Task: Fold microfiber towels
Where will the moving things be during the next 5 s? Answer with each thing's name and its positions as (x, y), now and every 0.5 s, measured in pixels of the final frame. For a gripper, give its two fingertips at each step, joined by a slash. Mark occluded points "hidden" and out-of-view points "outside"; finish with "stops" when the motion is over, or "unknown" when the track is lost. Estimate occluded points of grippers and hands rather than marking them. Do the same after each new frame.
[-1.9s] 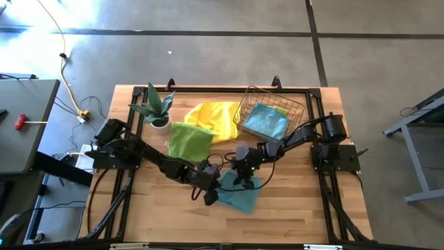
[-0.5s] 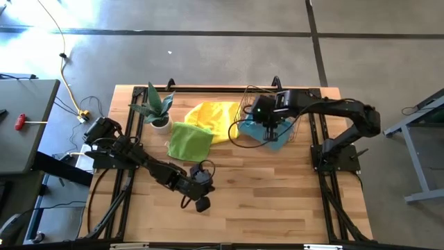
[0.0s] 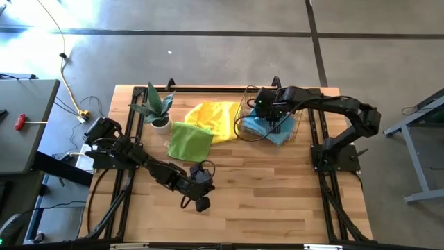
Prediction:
green towel: (189, 142) (189, 142) (189, 142) (189, 142) (188, 144) (196, 166) (204, 186) (205, 187) (194, 183) (178, 184) (174, 185)
yellow towel: (214, 122) (214, 122) (214, 122) (214, 122) (214, 123) (222, 146) (237, 173) (237, 174) (234, 174) stops
robot's left gripper: (215, 189)/(215, 189) (215, 188)/(215, 188) (215, 186)/(215, 187) (213, 154)/(213, 154) (202, 144)/(202, 144) (211, 174)/(211, 174) (227, 198)/(227, 198) (213, 201)/(213, 201) (190, 194)/(190, 194) (139, 192)/(139, 192) (187, 193)/(187, 193)
robot's right gripper: (268, 117)/(268, 117) (268, 115)/(268, 115) (269, 106)/(270, 99) (260, 139)/(260, 133) (252, 162)/(250, 156) (244, 183)/(242, 176) (236, 184)/(235, 177) (239, 186)/(239, 180) (243, 182)/(244, 176) (244, 182)/(245, 176) (239, 184)/(240, 177)

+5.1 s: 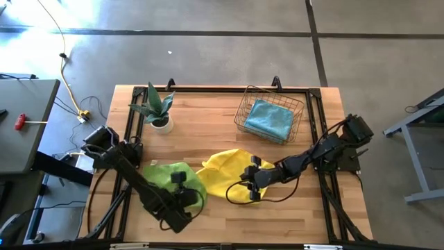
green towel: (173, 185) (165, 185) (161, 186) stops
robot's left gripper: (194, 193)/(194, 193) (195, 194)/(195, 194) (154, 203)/(154, 204) (189, 184)/(189, 184) (217, 171)/(215, 177) (224, 168)/(222, 174) (213, 163)/(211, 169) (208, 164)/(206, 169) (207, 161)/(207, 162) (211, 167)/(211, 167) (216, 177)/(216, 177)
robot's right gripper: (239, 183)/(240, 177) (241, 183)/(242, 177) (244, 182)/(244, 176) (255, 176)/(256, 170) (262, 174)/(263, 168) (263, 173)/(264, 167) (263, 173)/(264, 167) (262, 171)/(264, 165) (262, 171)/(264, 165) (250, 167)/(251, 161) (240, 169)/(240, 162)

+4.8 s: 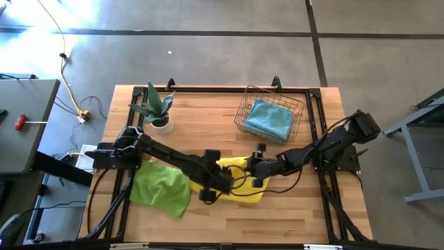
yellow towel: (230, 180) (230, 180) (230, 180) (230, 180) (231, 180) (231, 179) (234, 172) (234, 148) (237, 168) (237, 142) (240, 167)
robot's left gripper: (214, 174)/(214, 174) (216, 174)/(216, 174) (215, 172)/(215, 172) (206, 166)/(206, 166) (202, 157)/(202, 157) (203, 156)/(203, 156) (202, 153)/(202, 153) (198, 140)/(198, 140) (199, 151)/(199, 151) (202, 128)/(202, 128) (208, 172)/(208, 172)
robot's right gripper: (244, 167)/(245, 160) (241, 171)/(241, 164) (244, 163)/(245, 156) (247, 165)/(248, 159) (256, 170)/(256, 164) (262, 171)/(262, 169) (269, 159)/(269, 159) (272, 136)/(272, 136) (276, 156)/(276, 156) (274, 136)/(274, 136) (276, 172)/(276, 172)

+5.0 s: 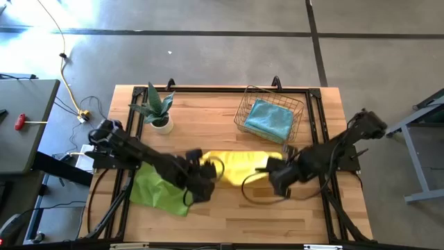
yellow towel: (240, 167) (239, 192) (239, 187) (239, 180) (239, 178) (239, 177) (239, 177) (240, 176) (240, 176) stops
robot's left gripper: (208, 172)/(208, 172) (205, 214)/(205, 214) (204, 194)/(204, 194) (203, 176)/(203, 176) (205, 168)/(205, 168) (206, 164)/(206, 164) (206, 159)/(206, 162) (200, 158)/(200, 163) (204, 171)/(203, 176) (201, 177)/(201, 181) (205, 186)/(205, 190)
robot's right gripper: (276, 172)/(276, 172) (275, 210)/(275, 210) (272, 199)/(272, 199) (270, 182)/(270, 182) (273, 175)/(274, 174) (272, 173)/(272, 170) (272, 169)/(273, 163) (275, 175)/(277, 170) (277, 180)/(282, 175) (277, 185)/(283, 182) (272, 182)/(278, 180)

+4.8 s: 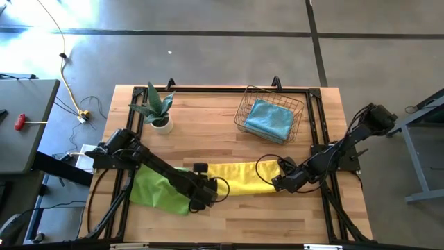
yellow towel: (241, 178) (244, 179) (247, 180) (252, 180) (250, 181) (243, 182) (240, 182) stops
robot's left gripper: (204, 185)/(204, 188) (205, 186)/(205, 189) (208, 182)/(209, 184) (204, 184)/(205, 187) (207, 175)/(208, 177) (207, 174)/(207, 176) (205, 173)/(206, 175) (207, 172)/(207, 174) (209, 178)/(210, 180) (204, 185)/(204, 187) (206, 175)/(207, 177)
robot's right gripper: (274, 183)/(280, 180) (272, 181)/(275, 179) (277, 179)/(277, 179) (294, 174)/(294, 174) (270, 178)/(270, 178) (245, 180)/(245, 180) (234, 181)/(234, 181) (229, 186)/(232, 179) (251, 179)/(252, 170) (271, 161)/(274, 154) (263, 170)/(265, 163)

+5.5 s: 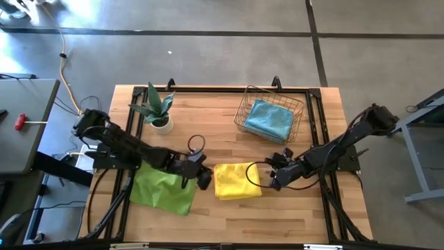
green towel: (163, 187) (163, 188) (164, 189) (168, 189) (173, 187) (175, 185) (182, 182) stops
yellow towel: (237, 181) (237, 181) (237, 181) (240, 181) (244, 180) (246, 181) (251, 186) (247, 181) (244, 178) (242, 178) (240, 178)
robot's left gripper: (211, 172)/(213, 174) (215, 175)/(218, 178) (215, 179)/(221, 183) (219, 177)/(228, 181) (227, 176)/(235, 180) (228, 175)/(229, 176) (243, 184)/(243, 184) (237, 174)/(237, 174) (234, 167)/(234, 167) (232, 173)/(232, 173) (232, 172)/(232, 172)
robot's right gripper: (265, 172)/(268, 165) (264, 173)/(267, 166) (264, 173)/(266, 166) (264, 173)/(266, 166) (264, 173)/(266, 166) (263, 173)/(266, 166) (263, 173)/(266, 166) (263, 173)/(266, 166) (259, 165)/(263, 159) (257, 162)/(261, 154) (248, 171)/(249, 159)

